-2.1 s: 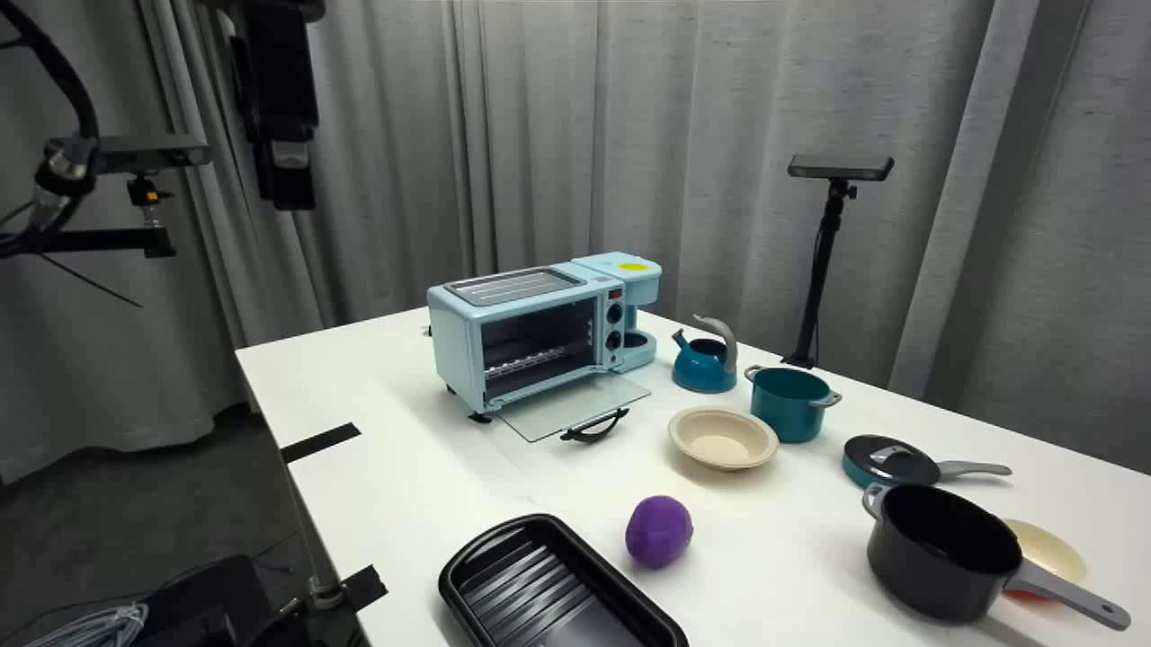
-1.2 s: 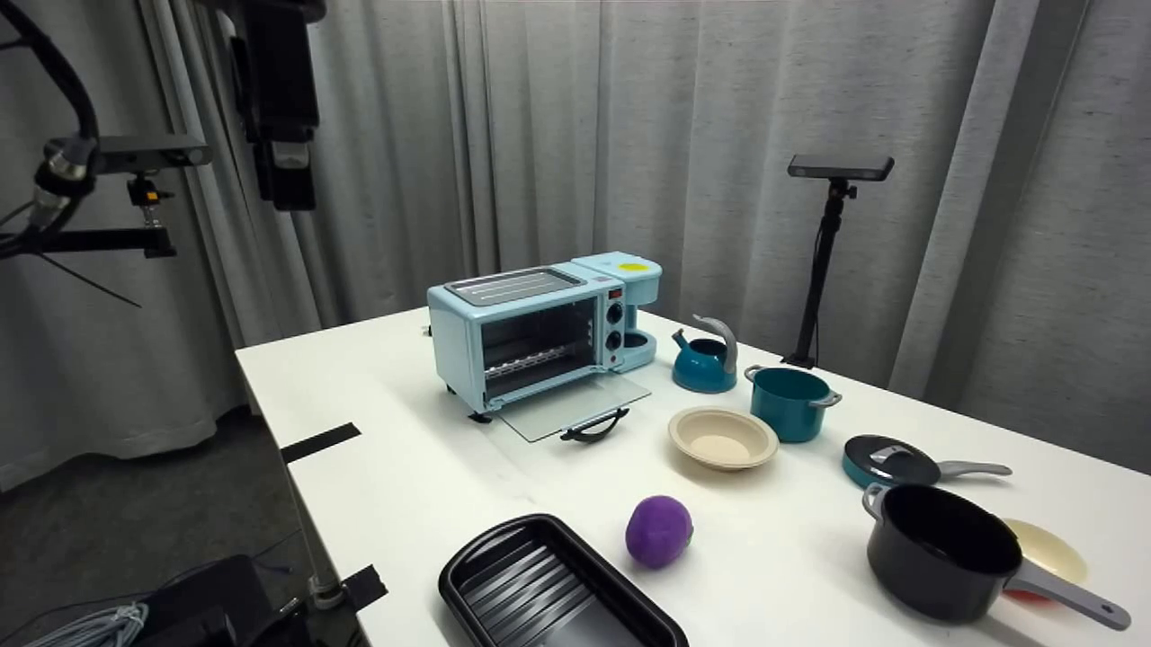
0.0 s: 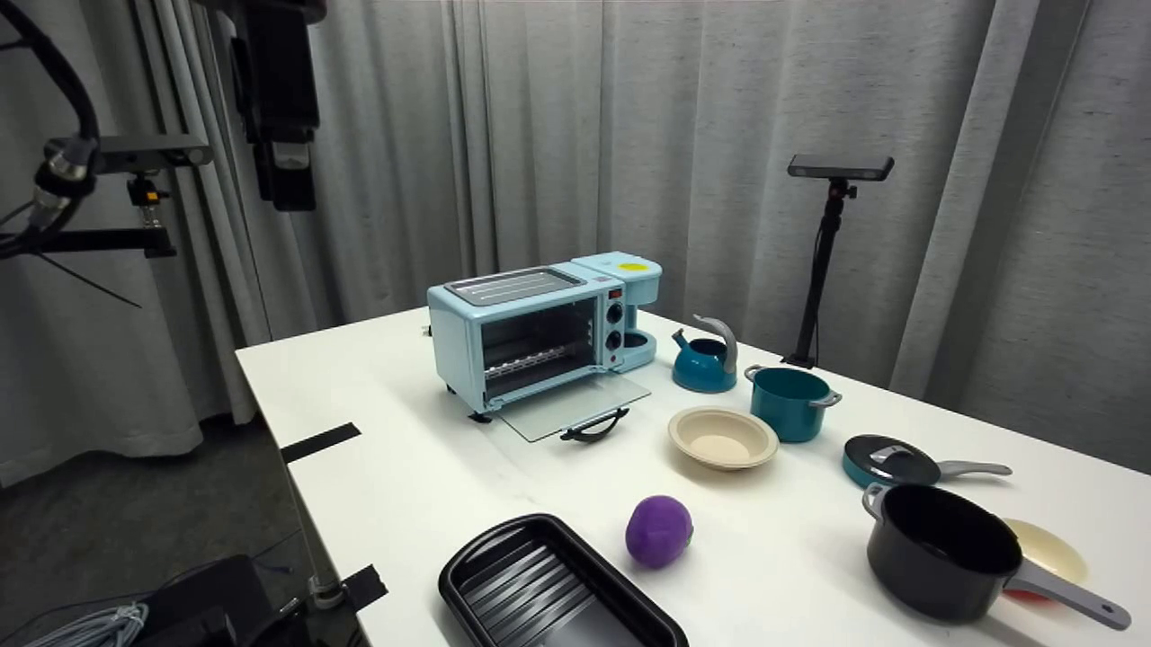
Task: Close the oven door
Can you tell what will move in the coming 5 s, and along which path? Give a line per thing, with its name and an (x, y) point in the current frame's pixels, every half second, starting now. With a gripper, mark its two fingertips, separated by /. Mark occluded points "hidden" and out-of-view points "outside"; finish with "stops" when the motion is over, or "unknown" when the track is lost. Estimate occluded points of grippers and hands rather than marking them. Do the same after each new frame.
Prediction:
gripper: (296, 207)/(281, 200) (297, 209)/(282, 201) (315, 203)/(297, 199) (315, 203)/(297, 199) (315, 205)/(297, 200) (301, 212)/(285, 207) (384, 177)/(361, 192) (338, 205)/(335, 215) (313, 213)/(315, 223) (310, 219)/(312, 227) (290, 231)/(296, 236)

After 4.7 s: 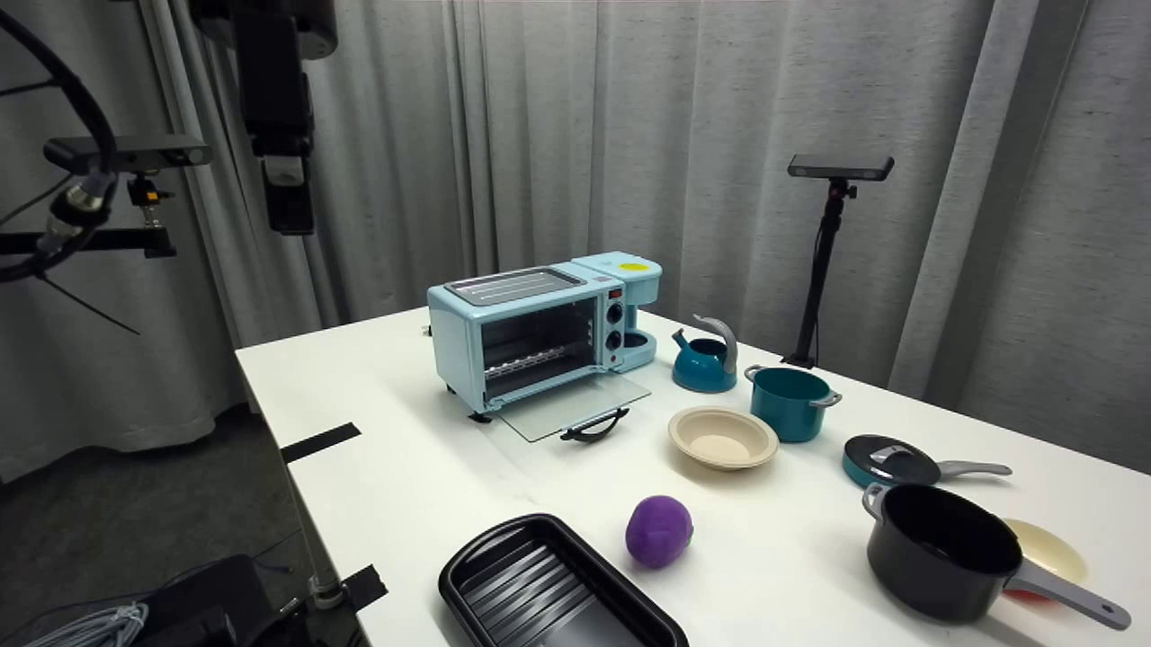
gripper: (294, 227)/(300, 233) (289, 230)/(299, 236) (279, 226)/(311, 238) (375, 176)/(400, 207) (396, 187)/(417, 212) (412, 178)/(418, 201) (502, 164)/(477, 178) (546, 246)/(519, 248) (572, 289)/(549, 284) (573, 289)/(550, 285) (587, 322)/(558, 310)

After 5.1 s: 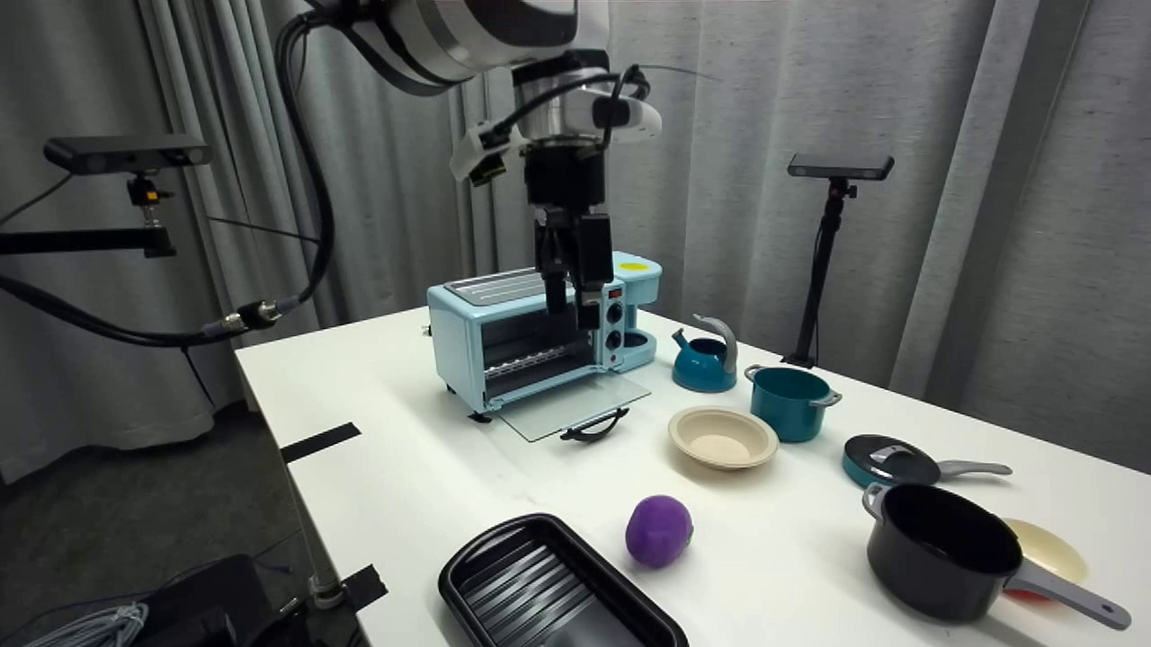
glass oven door: (574, 408) (574, 408) (574, 408) (574, 408) (574, 408) (574, 408) (574, 408) (574, 406) (574, 401) (570, 385) (559, 364)
gripper: (590, 328)/(560, 314) (592, 374)/(561, 352) (599, 418)/(568, 393) (603, 432)/(572, 406) (604, 444)/(573, 417) (606, 470)/(576, 441) (594, 485)/(565, 455) (590, 477)/(564, 445) (590, 474)/(565, 439) (598, 442)/(569, 409) (582, 403)/(555, 371)

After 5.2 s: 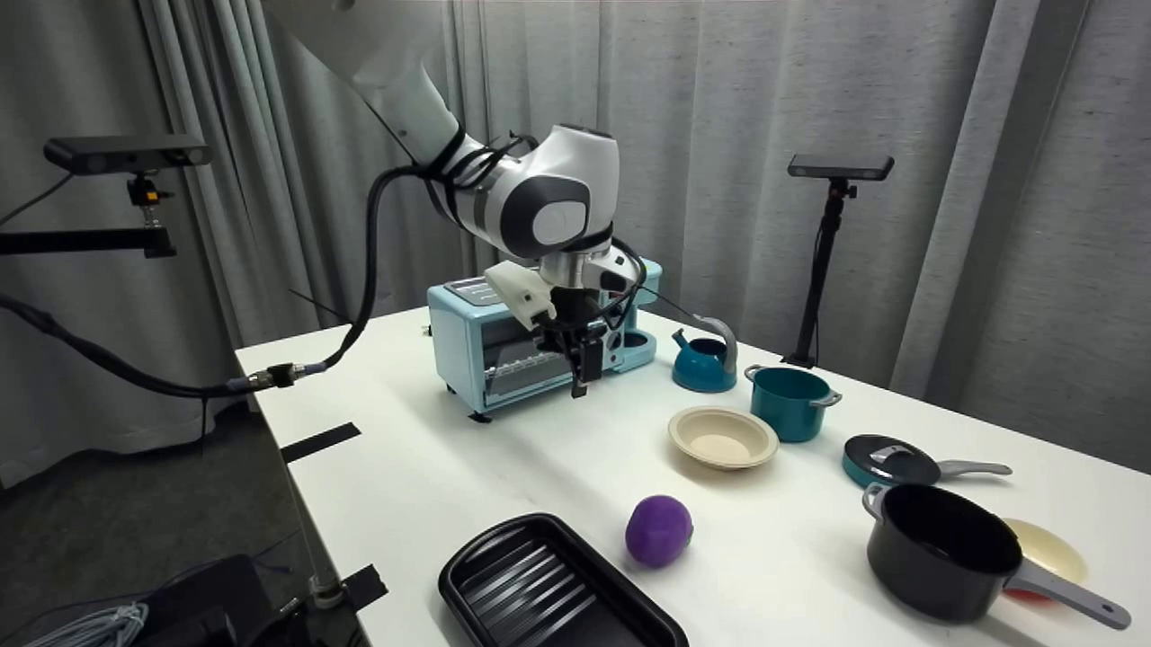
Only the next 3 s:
gripper: (578, 394)/(551, 362) (584, 371)/(557, 340) (592, 350)/(564, 320) (597, 315)/(566, 287) (597, 285)/(564, 259) stops

